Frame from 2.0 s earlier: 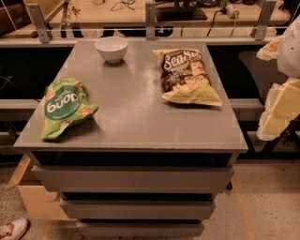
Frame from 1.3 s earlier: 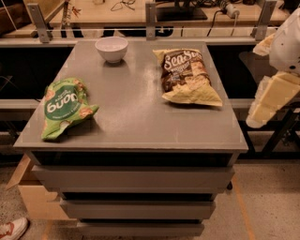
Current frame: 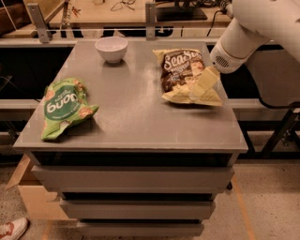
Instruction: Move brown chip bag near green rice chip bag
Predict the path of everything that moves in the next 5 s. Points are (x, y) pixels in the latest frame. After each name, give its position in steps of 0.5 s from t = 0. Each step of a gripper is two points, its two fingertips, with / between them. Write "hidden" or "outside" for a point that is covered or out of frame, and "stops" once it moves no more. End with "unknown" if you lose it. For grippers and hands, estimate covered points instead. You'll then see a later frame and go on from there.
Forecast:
brown chip bag: (186, 77) (185, 72) (184, 70) stops
robot gripper with yellow fingers: (194, 97)/(216, 55) (193, 93)/(211, 57) (191, 89)/(208, 56) (187, 85)/(204, 54) (183, 81)/(202, 51) (183, 82)/(201, 51) (182, 82)/(200, 52) (177, 84)/(198, 50) (174, 85)/(197, 51) (173, 87)/(196, 54) (172, 89)/(193, 60)

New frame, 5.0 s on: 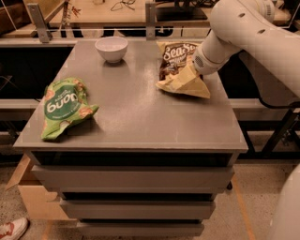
brown chip bag: (182, 70) (186, 67) (189, 61) (184, 51) (174, 56) (158, 69) (137, 93) (123, 101) (118, 104) (106, 107) (105, 107)
green rice chip bag: (66, 107) (66, 107) (66, 107) (66, 107) (66, 107) (66, 107) (66, 107) (64, 108) (62, 108) (54, 111) (52, 111)
robot gripper with yellow fingers: (172, 89)/(193, 60) (174, 87)/(187, 69) (178, 81)/(185, 73) (173, 71)/(180, 65) (166, 78)/(173, 71) (154, 92)/(161, 83) (140, 117)/(146, 107) (129, 129)/(134, 118) (124, 134)/(130, 121) (115, 136)/(120, 124) (114, 136)/(120, 124)

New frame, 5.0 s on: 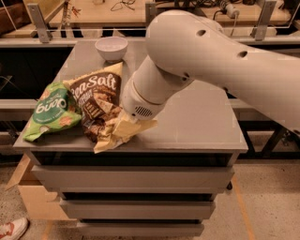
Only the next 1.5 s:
robot gripper with yellow fingers: (114, 136)/(120, 124) (114, 142)/(127, 112) (120, 150)/(135, 103) (126, 155)/(140, 100)

